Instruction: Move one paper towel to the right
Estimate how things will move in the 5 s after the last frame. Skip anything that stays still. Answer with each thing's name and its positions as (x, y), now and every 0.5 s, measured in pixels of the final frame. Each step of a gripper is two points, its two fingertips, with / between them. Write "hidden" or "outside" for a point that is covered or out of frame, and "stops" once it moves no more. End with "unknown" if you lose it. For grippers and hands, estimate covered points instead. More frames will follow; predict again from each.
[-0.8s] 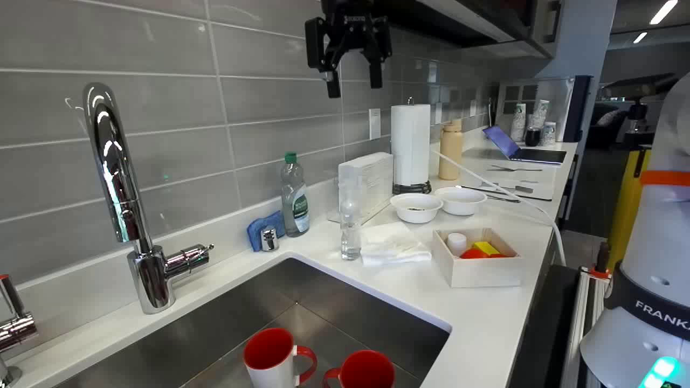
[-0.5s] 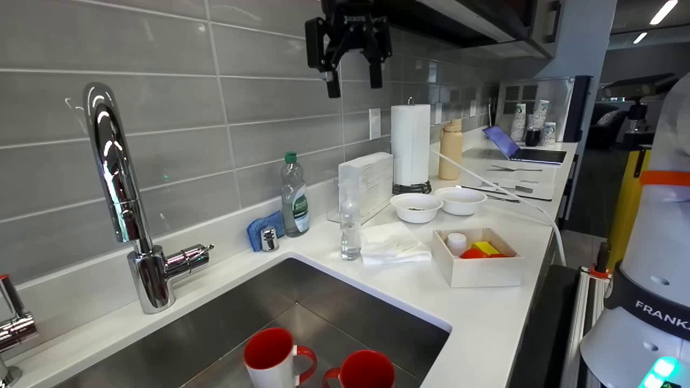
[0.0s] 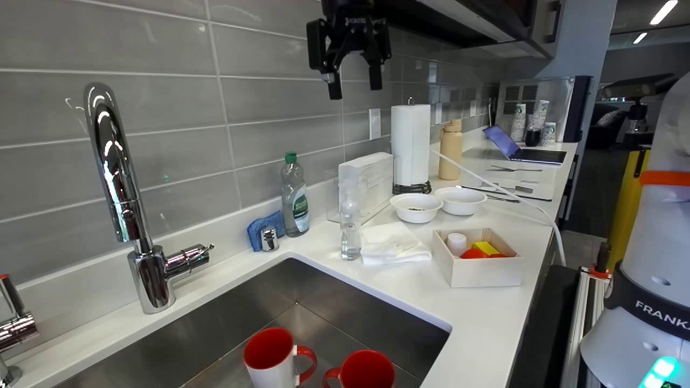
gripper: (376, 89)/(339, 99) (395, 106)/(377, 116) (406, 139)/(404, 150) (414, 174)/(417, 187) (415, 187)/(420, 201) (410, 203)/(413, 220) (402, 218)/(400, 237) (401, 227)/(397, 247) (398, 238)/(395, 254) (397, 241)/(396, 244) (393, 239)/(393, 239)

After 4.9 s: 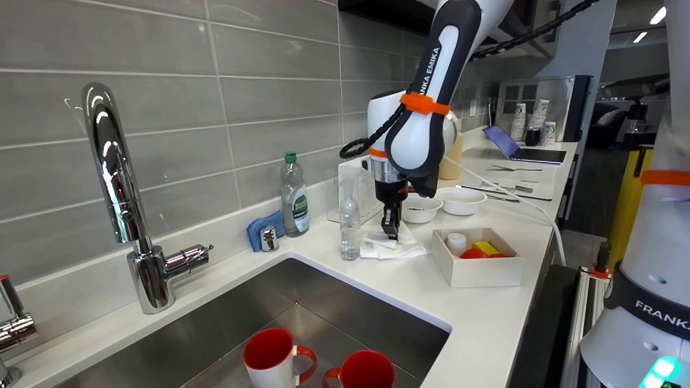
white paper towel: (388, 241) (384, 230) (387, 216) (414, 196) (453, 190) (481, 204) (487, 215) (482, 214) (484, 217) (486, 221) (487, 223)
gripper: (394, 240)/(394, 240) (386, 225)/(386, 225) (390, 208)/(390, 208) (419, 185)/(419, 185) (461, 180)/(461, 180) (488, 197)/(488, 197) (493, 211)/(493, 212) (490, 198)/(480, 209) (480, 183)/(464, 201) (456, 171)/(442, 189) (439, 172)/(426, 192)

